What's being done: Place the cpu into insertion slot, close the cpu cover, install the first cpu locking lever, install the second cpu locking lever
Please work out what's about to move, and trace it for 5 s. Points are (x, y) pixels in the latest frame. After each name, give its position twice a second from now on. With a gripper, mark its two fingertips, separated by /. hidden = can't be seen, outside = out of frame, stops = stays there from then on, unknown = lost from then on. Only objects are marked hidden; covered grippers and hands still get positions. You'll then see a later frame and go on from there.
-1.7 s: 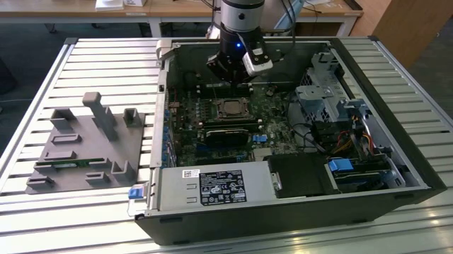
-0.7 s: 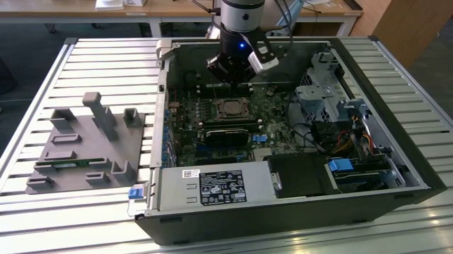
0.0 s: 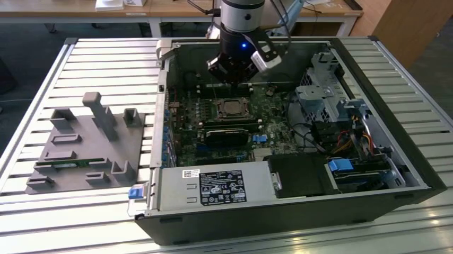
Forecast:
gripper: (232, 97)/(232, 97) (230, 98)/(230, 98) (224, 98)/(223, 98) (221, 98)/(221, 98) (218, 98)/(218, 98) (214, 98)/(214, 98) (211, 98)/(211, 98) (209, 96)/(209, 96) (208, 92)/(208, 92) stops

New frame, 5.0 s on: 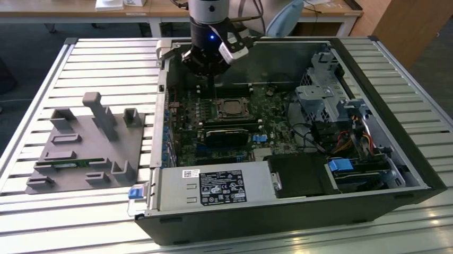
metal cpu locking lever: (216, 92) (222, 92) (229, 93) stops
gripper: (210, 90)/(210, 90) (216, 90)/(215, 90) (220, 90)/(220, 90) (221, 90)/(220, 90) (221, 89)/(220, 89) (220, 88)/(220, 88) (221, 89)/(221, 89) (223, 90)/(223, 90) stops

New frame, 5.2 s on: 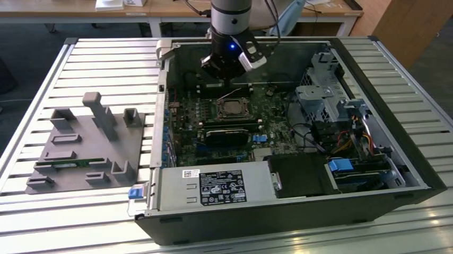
gripper: (226, 92)/(225, 92) (226, 92)/(226, 92) (228, 92)/(227, 92) (229, 92)/(229, 92) (230, 92)/(230, 92) (232, 93)/(231, 93) (233, 93)/(233, 93) (234, 94)/(233, 94) stops

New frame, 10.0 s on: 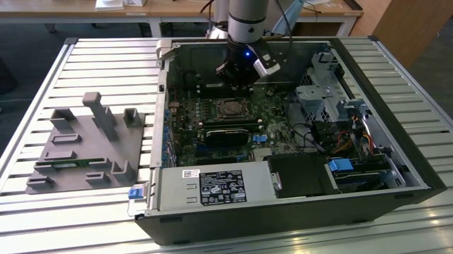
gripper: (237, 99)/(237, 99) (237, 98)/(237, 98) (237, 99)/(237, 99) (237, 99)/(237, 99) (237, 99)/(237, 99) (238, 100)/(237, 100) (238, 101)/(238, 101) (238, 103)/(238, 103) (239, 105)/(238, 105) stops

